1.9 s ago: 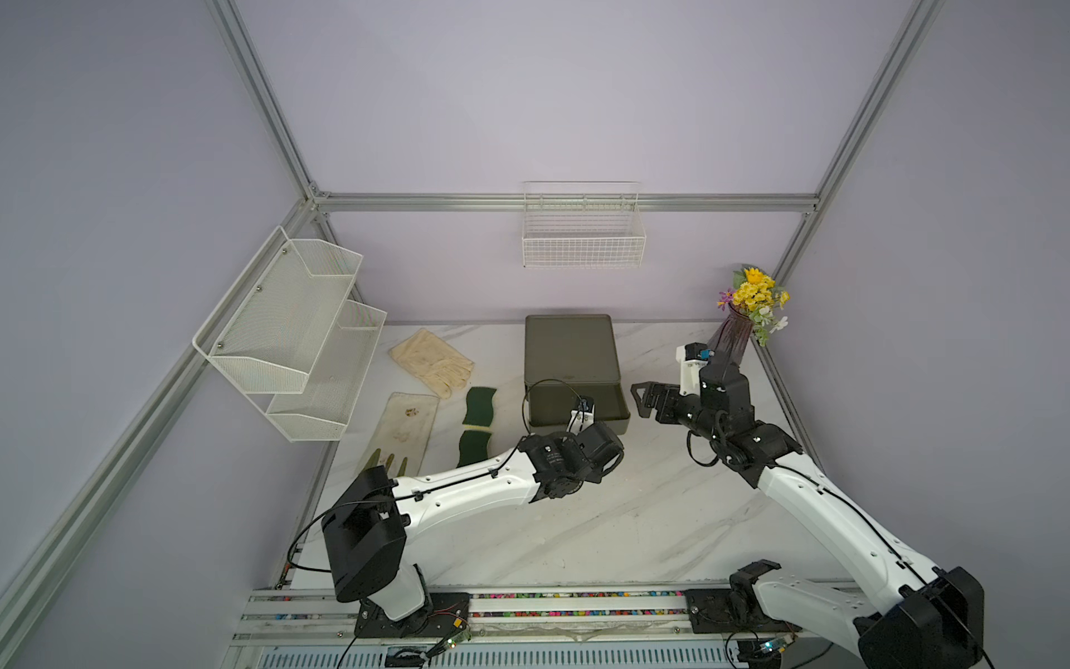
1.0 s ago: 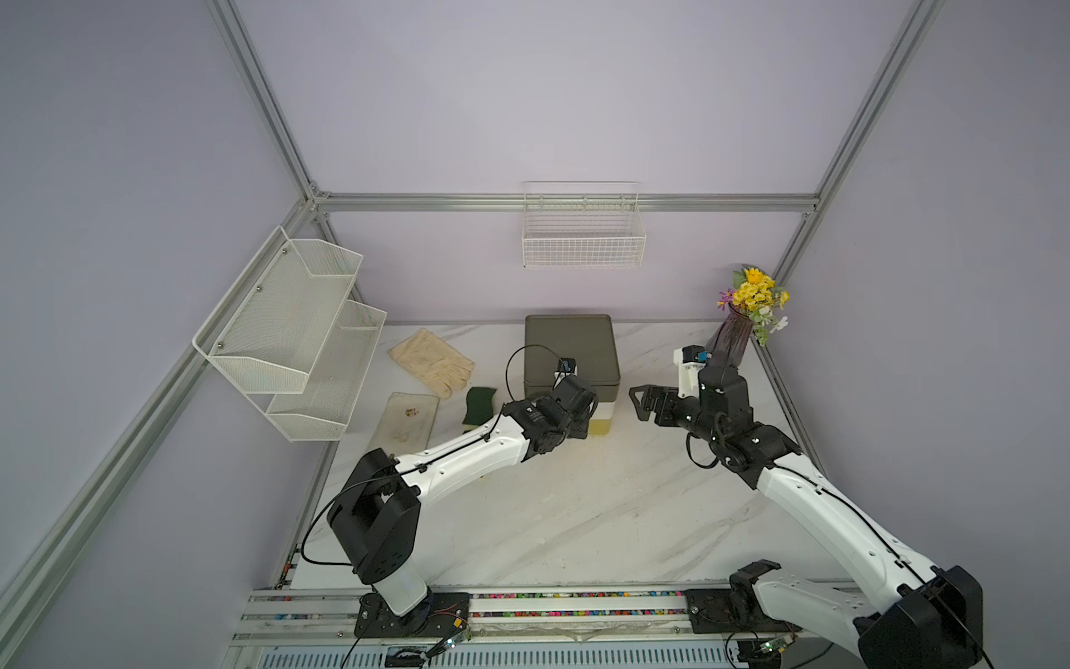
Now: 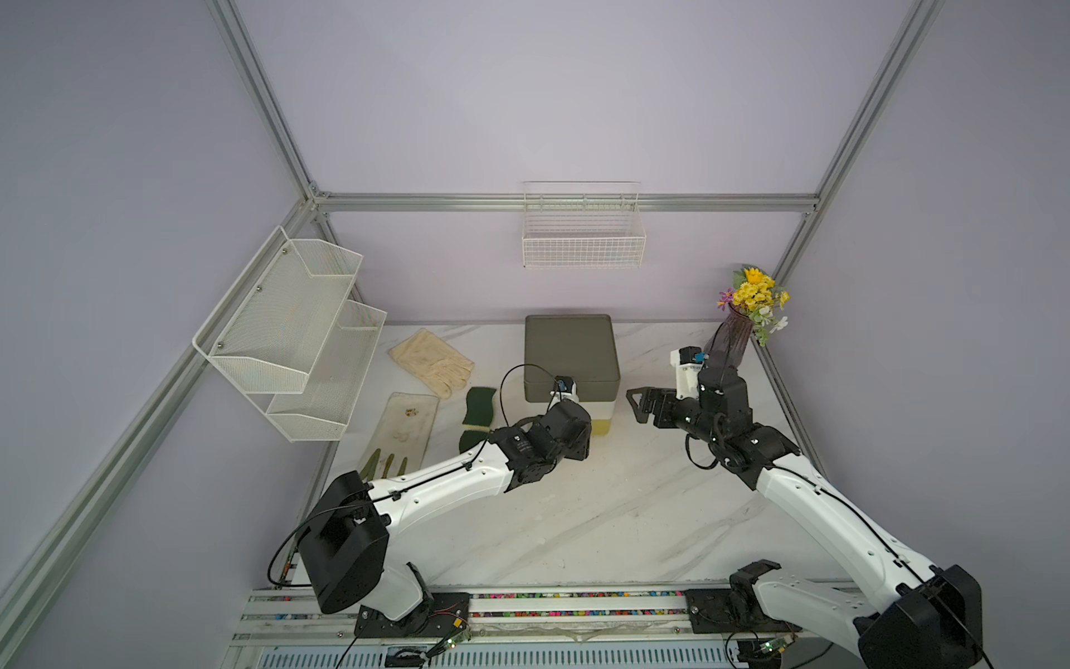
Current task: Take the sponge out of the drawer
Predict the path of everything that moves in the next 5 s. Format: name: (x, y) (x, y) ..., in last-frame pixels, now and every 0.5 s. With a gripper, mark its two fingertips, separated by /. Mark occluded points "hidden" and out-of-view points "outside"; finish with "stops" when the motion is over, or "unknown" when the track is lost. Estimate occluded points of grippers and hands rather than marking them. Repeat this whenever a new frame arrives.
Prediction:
robot's left gripper: (557, 424)/(586, 428) (557, 421)/(584, 425) (564, 411)/(589, 414) (565, 410)/(581, 412) (565, 411)/(585, 412) (560, 421)/(581, 422) (561, 423)/(583, 424) (565, 419)/(584, 421) (570, 424)/(576, 424) (575, 441)/(578, 442) (561, 432)/(583, 435)

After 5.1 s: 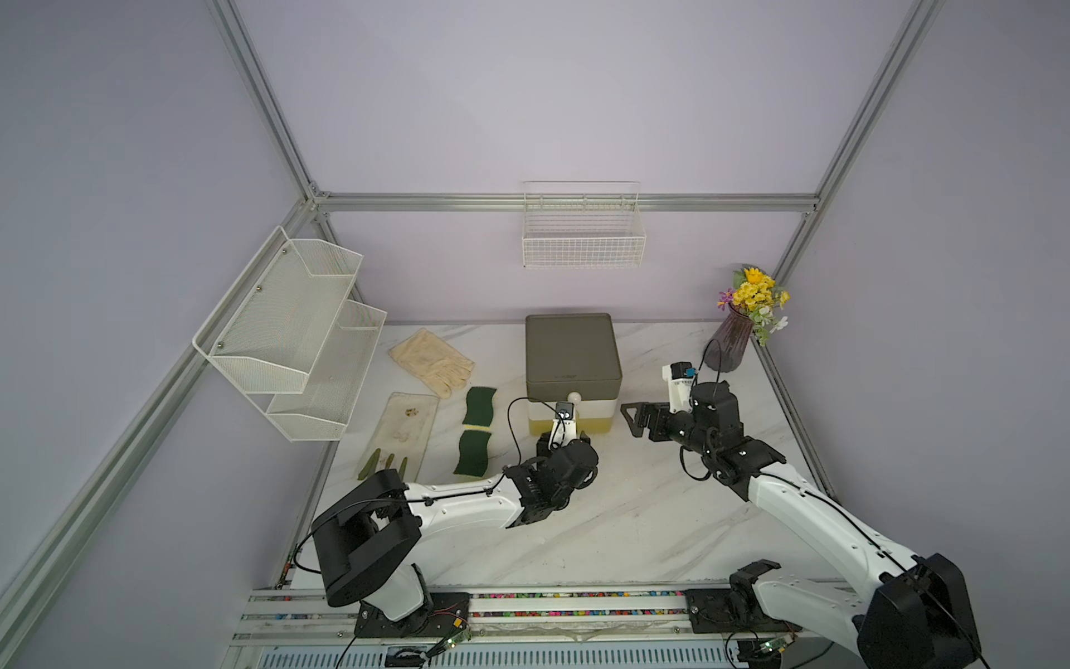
white drawer: (573, 378) (573, 378) (573, 378) (573, 378) (573, 383) (574, 398) (576, 420) (577, 432) stops
pink sponge: hidden hidden hidden hidden hidden (565, 404) (567, 426) (567, 435) stops
robot's left gripper: (560, 430)/(584, 434) (561, 418)/(585, 422) (564, 413)/(585, 416) (568, 414)/(580, 416) (570, 417)/(581, 418) (572, 441)/(584, 442) (576, 468)/(588, 469) (574, 480)/(589, 481) (562, 482)/(598, 485) (534, 463)/(582, 472) (487, 441)/(533, 442)
robot's right gripper: (622, 408)/(655, 407) (623, 406)/(656, 405) (623, 407)/(656, 405) (623, 408)/(656, 407) (623, 409)/(656, 408) (623, 409)/(656, 408) (623, 409)/(655, 408) (621, 409)/(653, 408) (620, 410)/(652, 409) (620, 403)/(652, 401) (607, 393)/(640, 386)

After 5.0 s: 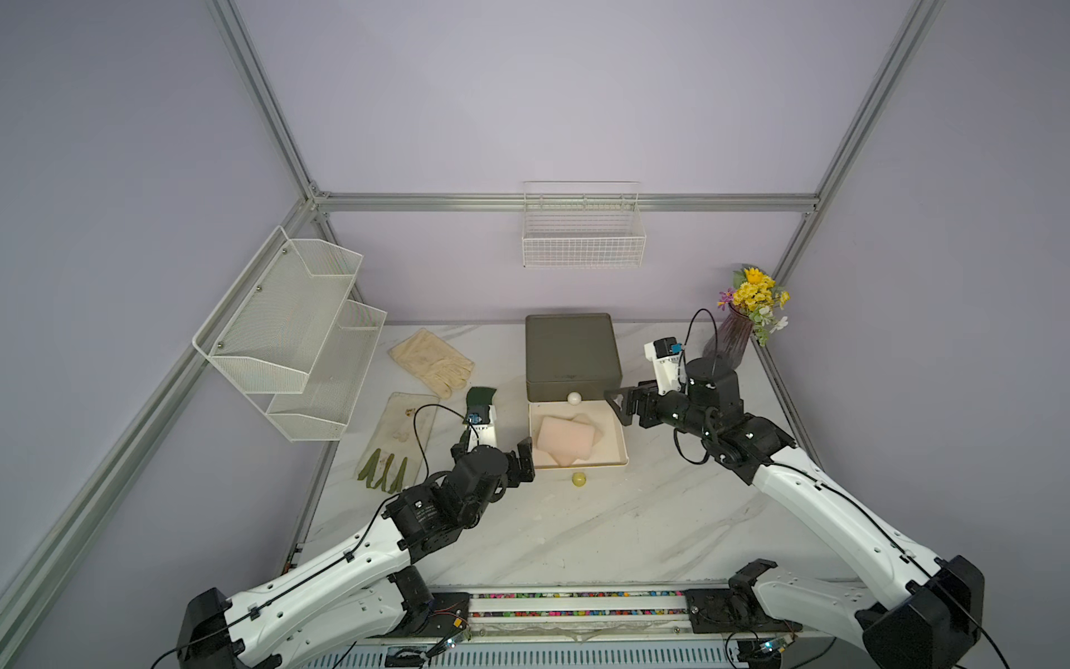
pink sponge: (565, 438) (565, 438) (565, 438) (565, 438) (565, 438) (563, 436) (560, 433) (559, 429) (557, 412) (571, 378) (630, 337)
robot's left gripper: (485, 440)/(531, 441) (469, 430)/(512, 428) (480, 424)/(521, 429) stops
robot's right gripper: (604, 394)/(637, 386) (572, 420)/(600, 391) (567, 446)/(584, 405) (566, 446)/(584, 407) (564, 451)/(581, 413) (560, 455)/(576, 418) (558, 450)/(571, 420) (556, 446)/(568, 420) (555, 431)/(567, 404) (562, 401)/(579, 377) (622, 344)/(649, 334)

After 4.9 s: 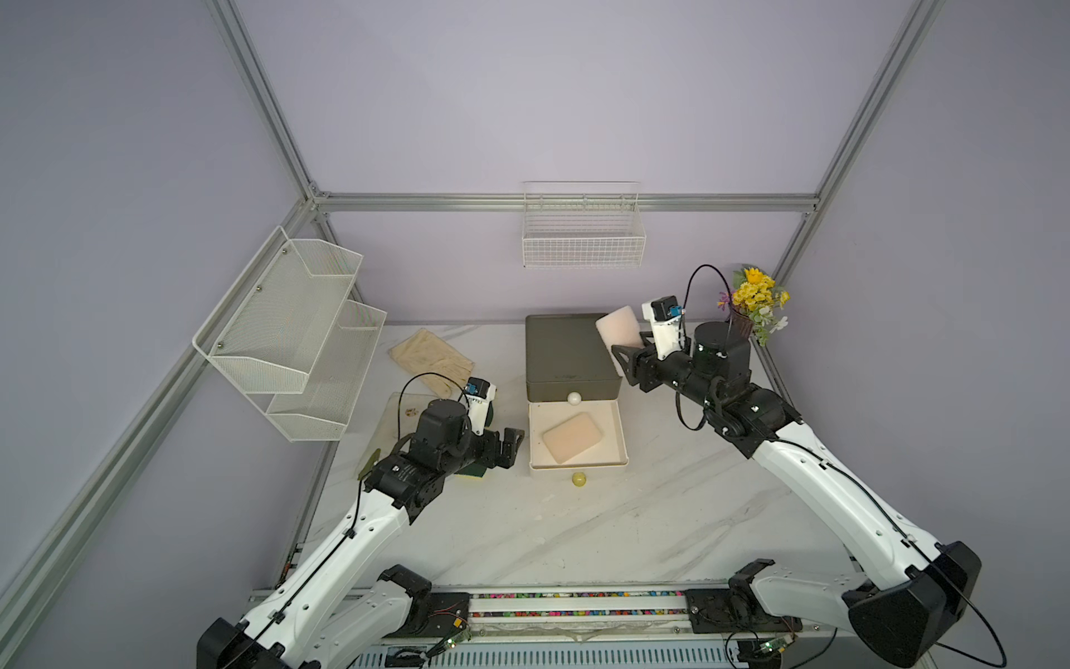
pink sponge: (622, 338) (662, 335) (682, 342) (672, 367) (667, 378) (667, 384) stops
robot's left gripper: (483, 422)/(523, 434) (483, 422)/(523, 434) (483, 423)/(523, 434) (483, 423)/(523, 434) (483, 423)/(523, 434) (483, 423)/(523, 434) (483, 422)/(523, 434) (482, 422)/(523, 434) (492, 422)/(530, 437) (529, 418)/(564, 449) (561, 429)/(590, 465)
robot's right gripper: (611, 349)/(636, 337) (661, 339)/(689, 338) (670, 347)/(696, 349) (663, 372)/(686, 375) (659, 380)/(681, 383) (657, 390)/(682, 393) (654, 391)/(685, 395) (657, 352)/(690, 358) (653, 335)/(686, 340) (643, 349)/(676, 353) (645, 348)/(680, 351)

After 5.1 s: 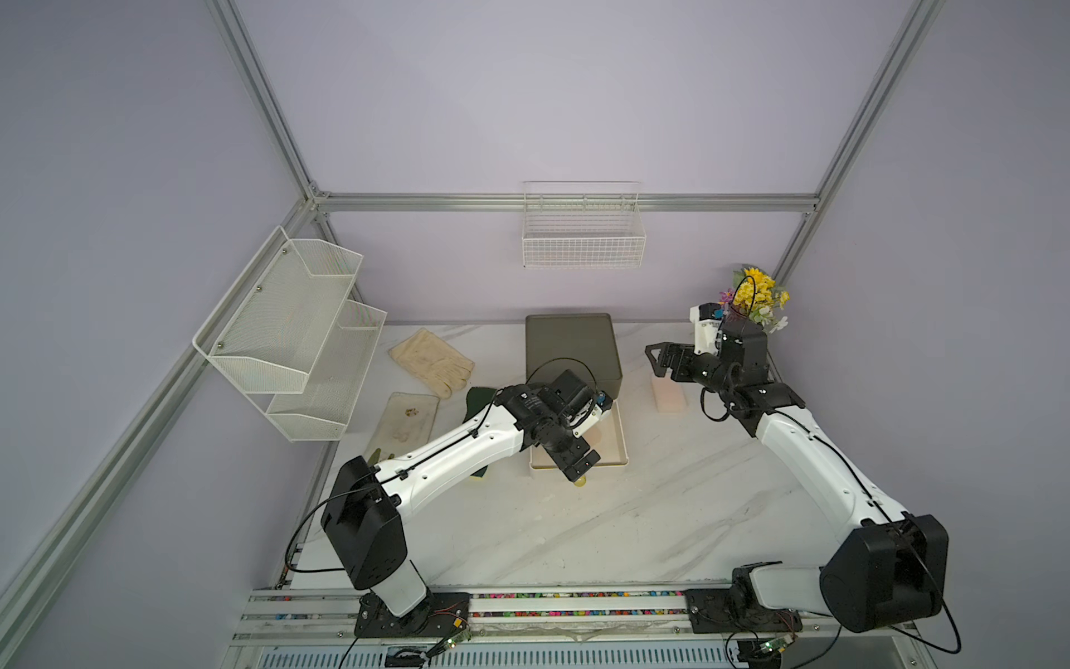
pink sponge: (572, 437) (572, 437) (572, 437) (572, 436) (575, 435) (575, 433) (580, 418) (595, 430) (577, 450) (568, 465) (572, 469)
robot's left gripper: (561, 431)/(589, 467) (558, 431)/(588, 465) (559, 428)/(589, 461) (555, 429)/(586, 459) (552, 429)/(581, 455) (556, 433)/(578, 452) (558, 419)/(580, 438) (573, 429)/(593, 451) (548, 448)/(563, 476) (547, 462)/(559, 492) (552, 462)/(563, 492)
robot's right gripper: (646, 349)/(680, 351) (645, 349)/(680, 351) (646, 348)/(681, 350) (646, 349)/(681, 351) (646, 349)/(679, 350) (645, 349)/(679, 350) (648, 348)/(682, 348) (637, 357)/(665, 354) (600, 407)/(620, 372) (601, 467)/(603, 414) (597, 494)/(588, 438)

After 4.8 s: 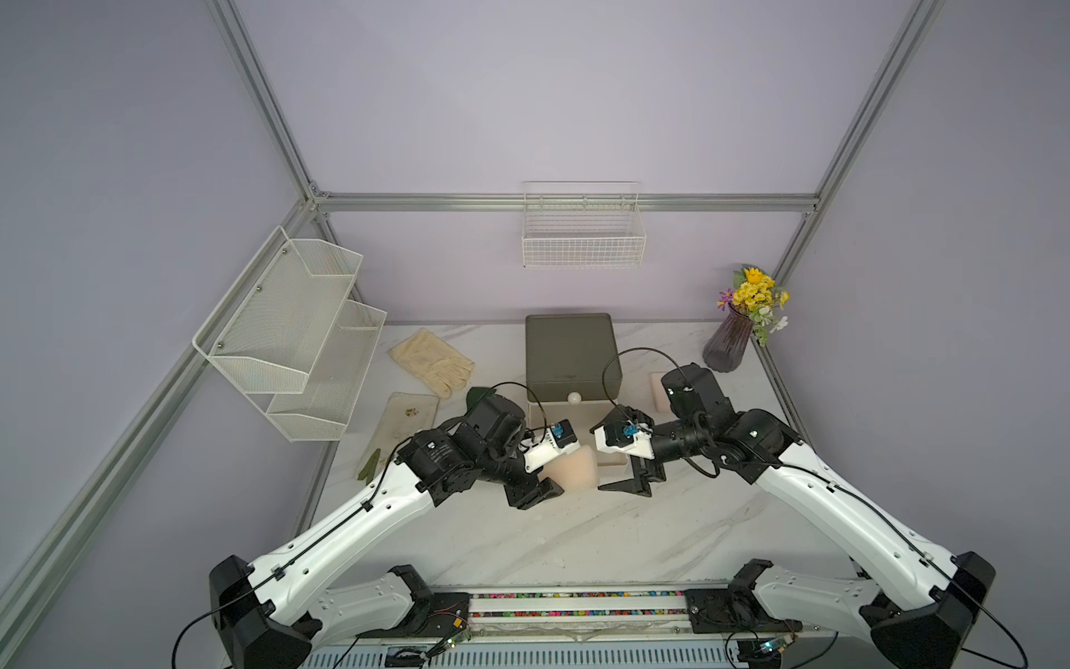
pink sponge: (572, 468) (572, 469) (572, 470) (572, 468) (570, 467) (615, 415) (657, 375) (678, 370) (677, 397) (677, 420) (672, 432)
robot's left gripper: (551, 462)/(562, 492) (552, 464)/(563, 494) (553, 462)/(564, 493) (554, 461)/(565, 493) (551, 453)/(567, 498) (531, 434)/(555, 483) (524, 425)/(553, 472) stops
robot's right gripper: (599, 489)/(591, 434) (594, 494)/(588, 440) (591, 494)/(586, 446) (587, 488)/(583, 450) (584, 483)/(582, 452) (609, 438)/(624, 411) (653, 391)/(683, 385) (663, 379)/(690, 381) (660, 401)/(685, 409) (667, 422)/(694, 430) (661, 432)/(696, 441)

